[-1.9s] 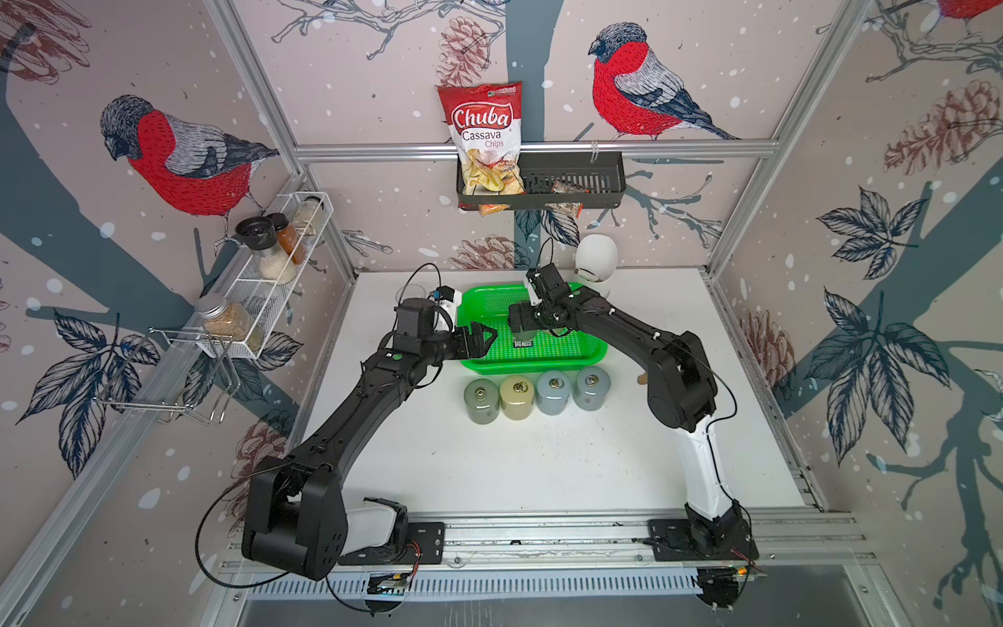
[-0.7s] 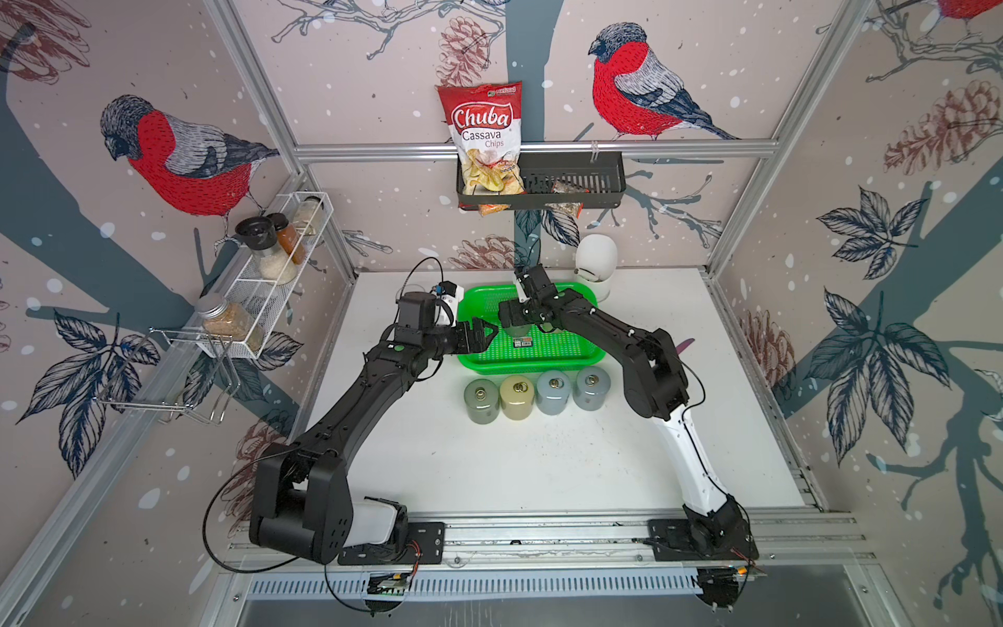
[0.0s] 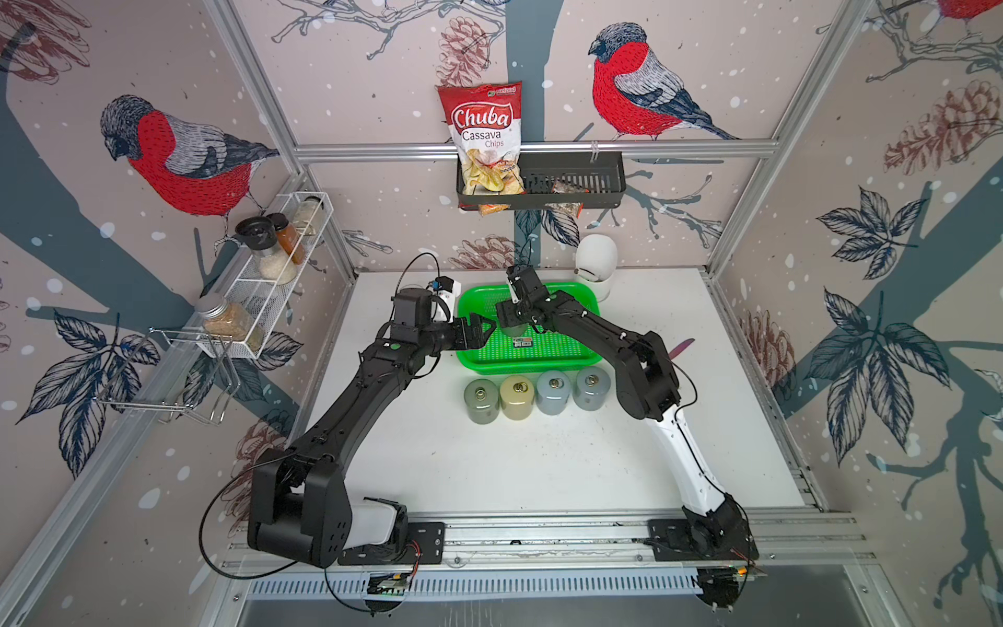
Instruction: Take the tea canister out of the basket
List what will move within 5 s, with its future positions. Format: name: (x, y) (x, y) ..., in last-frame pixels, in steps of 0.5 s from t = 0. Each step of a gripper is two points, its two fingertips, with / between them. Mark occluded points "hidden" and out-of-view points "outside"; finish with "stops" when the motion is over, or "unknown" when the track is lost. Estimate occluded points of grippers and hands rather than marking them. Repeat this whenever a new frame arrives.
green tea canister: hidden (500, 320) (505, 315) (539, 339) (566, 378) (572, 412) (566, 422) stops
robot's left gripper: (466, 326)/(495, 324) (464, 329)/(493, 328) (466, 324)/(493, 323) (491, 333)/(516, 335) (516, 356)/(540, 362) stops
robot's right gripper: (497, 314)/(523, 308) (486, 319)/(513, 308) (491, 313)/(519, 299) (524, 344)/(552, 323) (553, 384)/(581, 363) (559, 418)/(586, 399) (553, 427)/(580, 409) (546, 427)/(573, 410) (543, 425)/(571, 409) stops

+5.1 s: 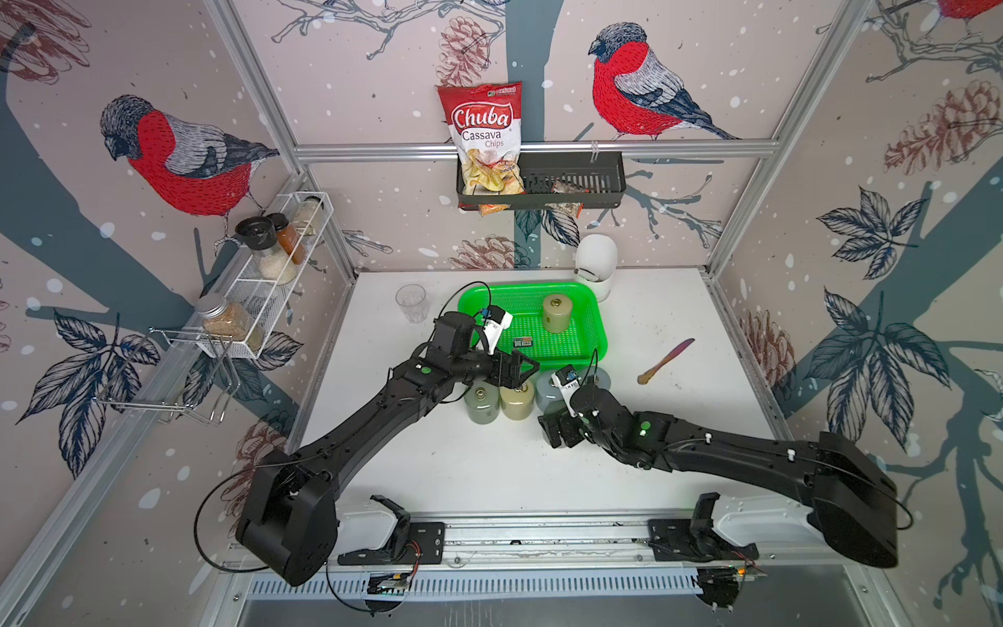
beige tea canister: (556, 312) (556, 312) (556, 312) (556, 312) (556, 312) (556, 312) (556, 312) (555, 308) (553, 301) (559, 304) (592, 353)
robot's left gripper: (513, 359)/(539, 366) (503, 345)/(529, 350) (496, 330)/(523, 330) (497, 330)/(524, 330) (498, 331)/(524, 330) (498, 327)/(525, 326) (498, 327)/(525, 327) (497, 327)/(524, 327) (497, 321)/(523, 321) (505, 326)/(530, 330) (529, 349)/(551, 357)
robot's right gripper: (540, 419)/(574, 399) (556, 364)/(592, 350) (553, 308)/(590, 302) (543, 305)/(577, 300) (539, 307)/(572, 302) (538, 309)/(569, 305) (541, 310)/(567, 306) (538, 311)/(565, 306) (536, 295)/(566, 288) (544, 308)/(576, 295) (575, 358)/(608, 341)

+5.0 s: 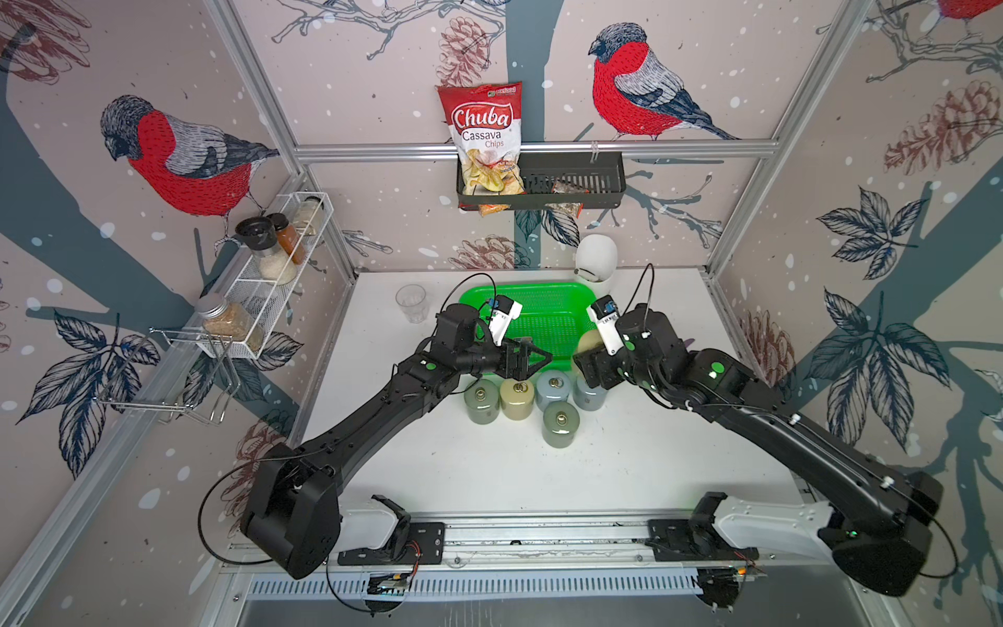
beige tea canister: (592, 353) (600, 400) (603, 412) stops
robot's left gripper: (529, 349)/(551, 357) (535, 365)/(557, 375) (534, 368)/(557, 379) (533, 365)/(557, 375) (532, 364)/(557, 374) (532, 364)/(556, 375) (534, 358)/(559, 369) (456, 319)/(493, 323) (382, 357)/(423, 350) stops
robot's right gripper: (575, 358)/(608, 341) (586, 405)/(618, 389) (590, 414)/(623, 403) (591, 421)/(623, 414) (588, 421)/(620, 416) (585, 417)/(617, 412) (581, 417)/(619, 411) (602, 360)/(643, 360) (673, 314)/(717, 326) (681, 342)/(722, 355) (675, 350)/(714, 363)

